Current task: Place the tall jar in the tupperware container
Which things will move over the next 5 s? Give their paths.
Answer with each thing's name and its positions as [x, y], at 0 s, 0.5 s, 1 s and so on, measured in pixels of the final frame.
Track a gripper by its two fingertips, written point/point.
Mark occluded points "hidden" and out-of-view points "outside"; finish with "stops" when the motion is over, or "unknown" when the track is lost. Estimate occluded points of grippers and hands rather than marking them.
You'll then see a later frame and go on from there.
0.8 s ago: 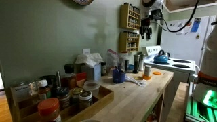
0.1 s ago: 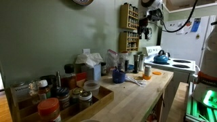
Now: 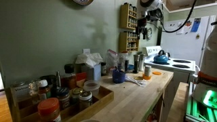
tall clear jar: [121, 64] [121, 64] [121, 64] [121, 64] [121, 64] [121, 64] [121, 64] [121, 64] [119, 60] [116, 52] [111, 48]
gripper: [144, 39]/[139, 40] [133, 43]/[128, 43] [130, 44]/[124, 44] [128, 48]/[121, 48] [125, 50]/[119, 51] [125, 55]/[119, 55] [125, 57]/[119, 57] [124, 58]/[118, 59] [122, 55]/[117, 56] [122, 43]/[118, 43] [112, 39]/[110, 38]

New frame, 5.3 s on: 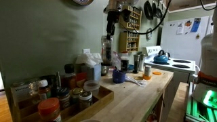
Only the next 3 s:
tall clear jar: [107, 50] [102, 54] [93, 59] [89, 65] [91, 65] [93, 68] [92, 68]
gripper: [110, 41]/[108, 40] [105, 43]/[104, 42] [95, 46]/[95, 47] [92, 53]/[91, 55] [93, 52]/[94, 53] [94, 54]/[95, 56] [93, 55]/[94, 56]

